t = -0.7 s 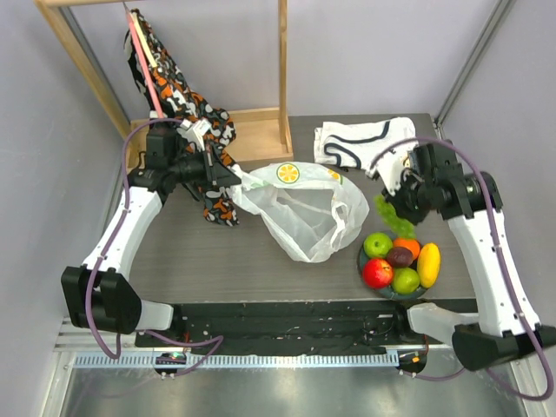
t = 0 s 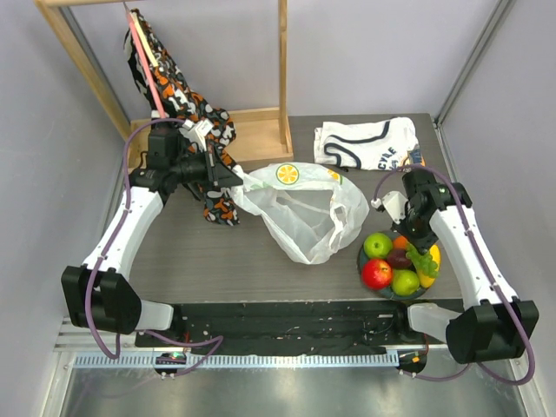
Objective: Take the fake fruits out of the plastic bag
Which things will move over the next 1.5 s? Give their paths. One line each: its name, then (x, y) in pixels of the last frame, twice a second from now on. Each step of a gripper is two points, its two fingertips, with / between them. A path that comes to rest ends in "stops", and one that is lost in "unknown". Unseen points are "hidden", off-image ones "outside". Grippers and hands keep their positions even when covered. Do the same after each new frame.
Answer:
white plastic bag with citrus print: (304, 210) (304, 210) (304, 210) (292, 202)
robot's left gripper: (242, 180)/(242, 180) (242, 180)/(242, 180) (242, 180)/(242, 180) (219, 155)/(239, 160)
robot's right gripper: (422, 251)/(423, 251) (417, 259)/(426, 251) (413, 220)/(435, 203) (385, 164)/(417, 151)

